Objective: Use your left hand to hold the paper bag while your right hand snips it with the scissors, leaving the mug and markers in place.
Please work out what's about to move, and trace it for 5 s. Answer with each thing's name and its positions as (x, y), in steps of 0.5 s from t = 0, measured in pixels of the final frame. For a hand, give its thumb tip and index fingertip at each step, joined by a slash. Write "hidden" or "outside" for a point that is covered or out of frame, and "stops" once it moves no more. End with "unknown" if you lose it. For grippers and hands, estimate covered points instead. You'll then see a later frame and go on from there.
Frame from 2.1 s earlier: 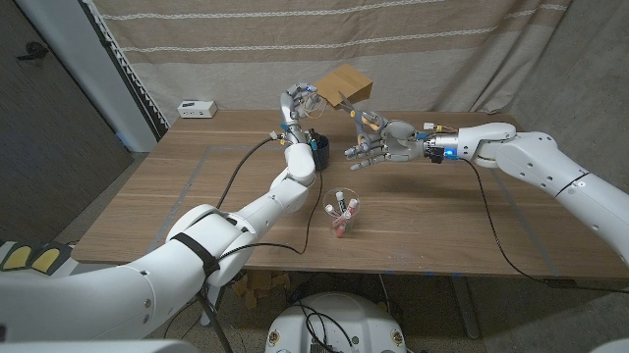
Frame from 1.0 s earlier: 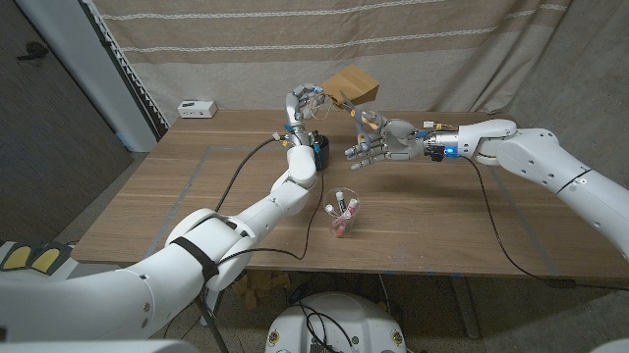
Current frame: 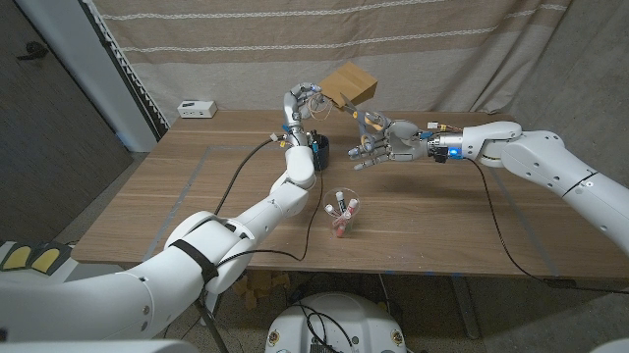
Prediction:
right robot hand: (367, 117)/(349, 153) (366, 118)/(350, 153) (365, 121)/(351, 152) (364, 124)/(353, 150) (364, 125)/(356, 148) (366, 124)/(363, 144) stops

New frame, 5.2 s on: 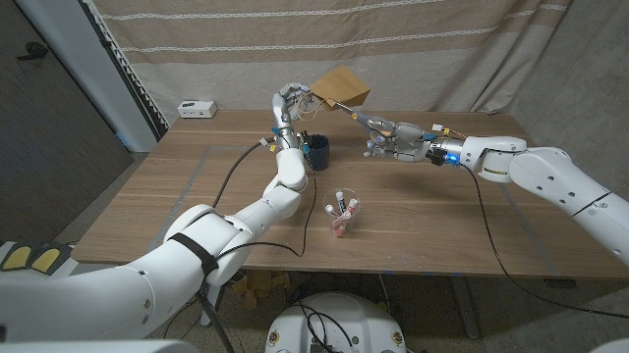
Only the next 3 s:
brown paper bag: (339, 87) (338, 85) (336, 84) (333, 86) (325, 96) (321, 94) (320, 95)
left robot hand: (308, 96)/(309, 90) (307, 95)/(308, 89) (305, 95)/(305, 89) (301, 97)/(302, 91) (300, 97)/(299, 91) stops

